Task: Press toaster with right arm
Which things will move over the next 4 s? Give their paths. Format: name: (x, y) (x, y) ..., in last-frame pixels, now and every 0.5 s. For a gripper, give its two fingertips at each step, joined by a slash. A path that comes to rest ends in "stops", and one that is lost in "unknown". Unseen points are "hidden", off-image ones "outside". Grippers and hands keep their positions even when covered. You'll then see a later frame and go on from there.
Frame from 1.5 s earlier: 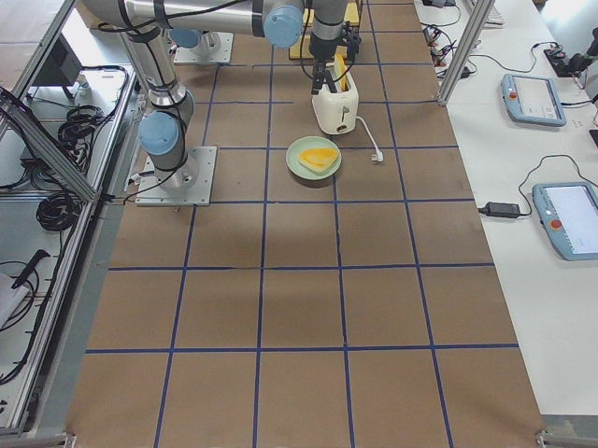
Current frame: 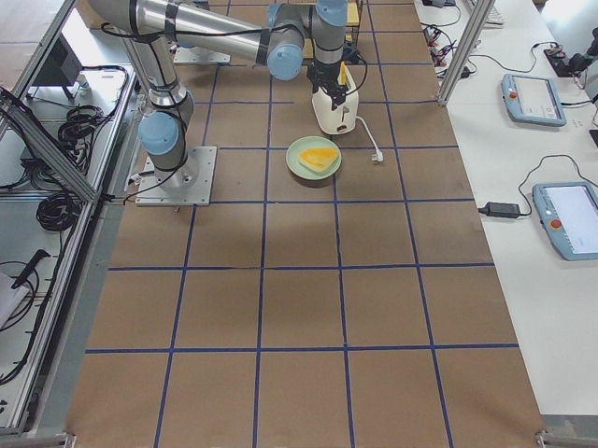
robot gripper: (333, 109)/(340, 105) (336, 105)/(342, 104) (340, 102)/(345, 103) (341, 109)/(346, 109) (342, 115)/(346, 116) (343, 120)/(348, 120) (345, 118)/(353, 118) (346, 116)/(358, 116) (342, 100)/(358, 105)

